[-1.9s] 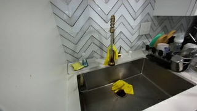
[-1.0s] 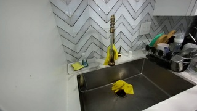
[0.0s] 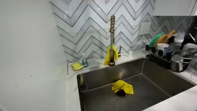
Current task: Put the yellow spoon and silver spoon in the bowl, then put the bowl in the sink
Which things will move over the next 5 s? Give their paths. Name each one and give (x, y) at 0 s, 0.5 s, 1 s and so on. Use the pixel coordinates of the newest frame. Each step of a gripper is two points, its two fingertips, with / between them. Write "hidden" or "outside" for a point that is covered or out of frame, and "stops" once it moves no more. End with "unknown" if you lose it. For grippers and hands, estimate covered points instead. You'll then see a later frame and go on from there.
clear plastic bowl: (195, 66) (195, 66) (196, 65) (196, 65) (196, 65) (196, 64) (194, 62) (189, 58) (187, 56) (175, 52) (155, 55)
yellow spoon: hidden hidden hidden hidden hidden hidden (194, 61) (184, 58) (181, 56) (170, 51) (150, 54)
silver spoon: hidden hidden hidden hidden hidden hidden hidden (189, 60) (187, 59) (176, 54) (155, 57)
gripper: outside outside outside outside outside outside outside (195, 56)/(196, 57) (192, 54)/(192, 54) (177, 49)/(178, 49) (158, 53)/(158, 53)

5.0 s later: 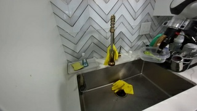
clear plastic bowl: (155, 55) (152, 54) (149, 54) (144, 54) (135, 56) (134, 62) (134, 65) (132, 68) (130, 73) (129, 79) (128, 81)
yellow spoon: (150, 54) (148, 54) (146, 54) (141, 54) (133, 56) (132, 62) (133, 66) (131, 70) (130, 74) (129, 79) (128, 81)
silver spoon: (155, 57) (152, 57) (150, 56) (144, 56) (136, 59) (134, 64) (135, 67) (132, 71) (131, 75) (130, 81) (129, 83)
gripper: (158, 53)/(158, 53) (155, 54)/(154, 54) (155, 54)/(154, 54) (149, 53)/(149, 53) (142, 58)/(142, 57) (143, 65)/(142, 65) (143, 66)/(143, 66) (141, 71)/(140, 71) (139, 74)/(139, 74) (138, 80)/(137, 80) (139, 83)/(138, 83)

